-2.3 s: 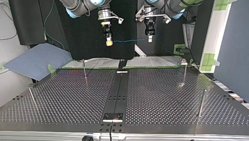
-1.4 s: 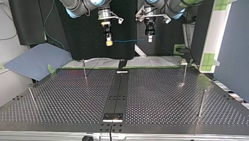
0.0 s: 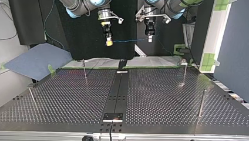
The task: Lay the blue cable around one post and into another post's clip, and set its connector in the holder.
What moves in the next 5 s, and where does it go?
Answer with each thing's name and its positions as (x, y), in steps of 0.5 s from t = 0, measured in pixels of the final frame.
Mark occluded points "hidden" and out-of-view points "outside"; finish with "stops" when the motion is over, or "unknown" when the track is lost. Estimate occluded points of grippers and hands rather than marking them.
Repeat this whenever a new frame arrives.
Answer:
robot's right gripper: (109, 43) (109, 43) (109, 43) (109, 43) (109, 43) (109, 43) (109, 43) (109, 43) (109, 43) (109, 43) (114, 38)

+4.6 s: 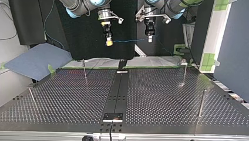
blue cable with connector: (145, 39) (146, 38) (147, 34) (147, 34) (148, 35) (148, 41) (150, 52) (155, 63) (160, 62) (168, 72) (175, 81)
robot's left gripper: (150, 41) (150, 41) (151, 36) (151, 35) (151, 37) (157, 43) (161, 53) (169, 61) (179, 64) (193, 72) (210, 87)
robot's right gripper: (109, 43) (114, 38) (114, 38) (114, 38) (115, 38) (110, 44) (109, 54) (111, 61) (114, 63) (118, 71) (120, 77)

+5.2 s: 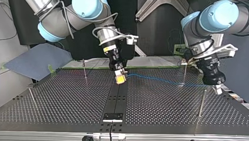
blue cable with connector: (178, 84) (185, 90) (188, 94) (190, 99) (188, 100) (184, 100) (182, 100) (180, 97) (176, 96) (170, 96) (165, 94)
robot's left gripper: (218, 92) (233, 100) (246, 111) (243, 116) (228, 114) (221, 110) (213, 103) (215, 100) (211, 99) (209, 99) (208, 99)
robot's right gripper: (121, 77) (128, 82) (131, 86) (133, 90) (128, 93) (124, 91) (123, 87) (122, 82) (117, 78) (107, 74) (95, 69)

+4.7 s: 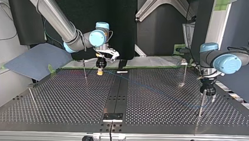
blue cable with connector: (168, 95) (163, 93) (157, 90) (153, 85) (151, 79) (147, 72) (146, 65) (147, 65) (147, 66) (148, 68) (149, 67)
robot's left gripper: (208, 99) (208, 99) (208, 99) (207, 99) (207, 99) (207, 99) (207, 99) (198, 97) (185, 91) (188, 83) (188, 72)
robot's right gripper: (102, 71) (88, 67) (77, 63) (64, 55) (59, 47) (63, 35) (62, 31) (57, 35) (58, 42) (60, 46) (61, 47)

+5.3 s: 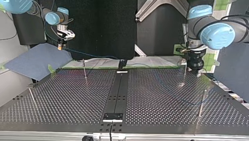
robot's left gripper: (195, 73) (209, 78) (207, 84) (210, 89) (212, 87) (214, 78) (217, 78) (217, 78) (207, 80) (178, 74) (162, 63)

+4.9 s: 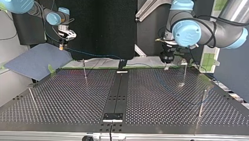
robot's left gripper: (165, 65) (151, 59) (134, 52) (125, 43) (125, 45) (124, 51) (122, 50) (121, 50) (116, 52) (116, 50) (115, 49)

